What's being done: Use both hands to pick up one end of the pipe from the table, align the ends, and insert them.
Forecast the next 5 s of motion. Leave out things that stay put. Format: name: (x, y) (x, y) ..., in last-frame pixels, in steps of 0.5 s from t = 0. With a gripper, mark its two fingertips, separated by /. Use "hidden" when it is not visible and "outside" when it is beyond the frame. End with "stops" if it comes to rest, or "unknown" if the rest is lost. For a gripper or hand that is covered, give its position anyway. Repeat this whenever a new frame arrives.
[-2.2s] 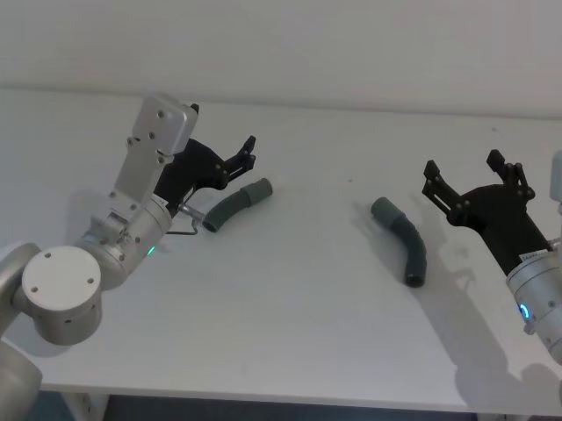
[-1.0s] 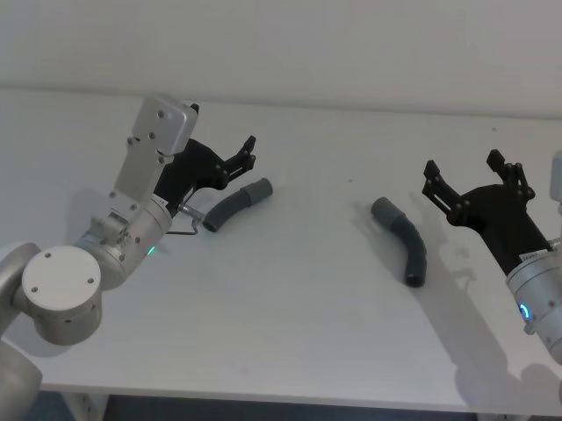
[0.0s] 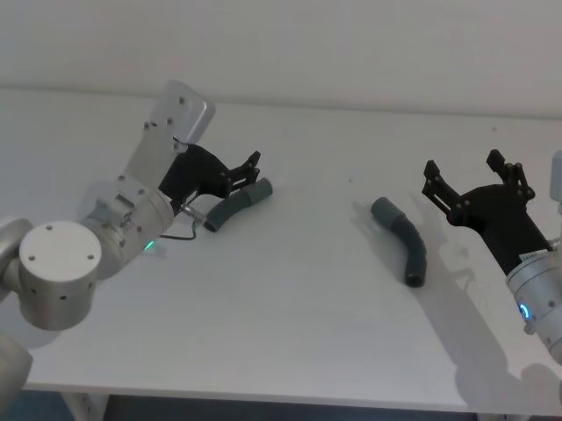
robot's left gripper: (206, 121)/(256, 157) (204, 128)/(251, 164) (216, 142)/(260, 178) (217, 155)/(260, 190) (217, 162)/(258, 197) (217, 165)/(256, 201) (229, 165)/(266, 201) (239, 168)/(274, 204) (242, 178)/(277, 213) (248, 186)/(274, 213) (251, 190)/(271, 210)

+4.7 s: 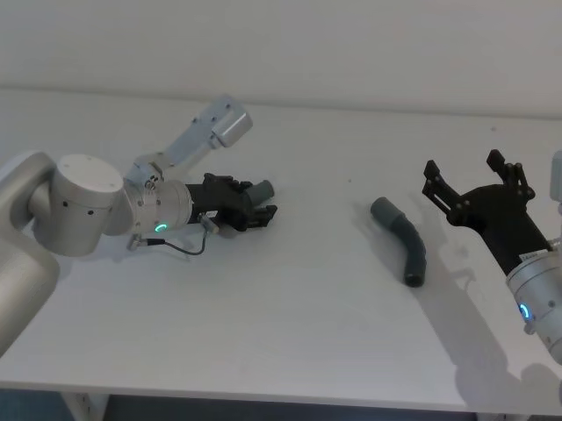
robot's right gripper: (429, 164)/(491, 151) (429, 164)/(491, 151) (425, 165)/(486, 152) (384, 191)/(438, 169) (353, 232)/(400, 206) (360, 236)/(406, 215) (363, 225)/(409, 204) (361, 218)/(407, 197) (367, 229)/(414, 209) (370, 237)/(416, 217) (375, 236)/(408, 221)

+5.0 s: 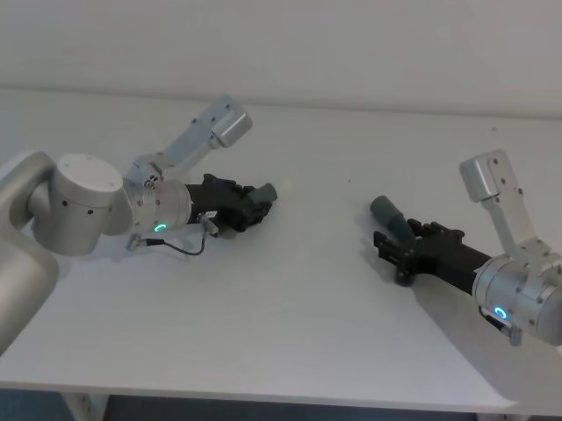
gray hose with white connector: (249, 205) (249, 205) (249, 205) (243, 189) (233, 156) (231, 155) (237, 154) (248, 160) (249, 164) (254, 167) (260, 169)
gray curved hose: (400, 238) (397, 241) (396, 243) (393, 223) (391, 188) (380, 186) (371, 191) (369, 196) (371, 203) (375, 203) (378, 203)
robot's left gripper: (253, 194)/(266, 207) (253, 194)/(266, 207) (253, 194)/(266, 207) (251, 177)/(264, 191) (244, 143)/(256, 159) (246, 141)/(254, 159) (258, 142)/(262, 162) (270, 149)/(271, 170) (271, 155)/(271, 176) (276, 158)/(275, 180) (284, 161)/(284, 182)
robot's right gripper: (375, 236)/(408, 221) (386, 232)/(398, 227) (389, 232)/(397, 228) (387, 212)/(396, 209) (386, 177)/(395, 173) (370, 172)/(378, 166) (358, 184)/(365, 177) (354, 189)/(361, 181) (356, 198)/(362, 190) (361, 201)/(367, 194) (363, 196)/(369, 189)

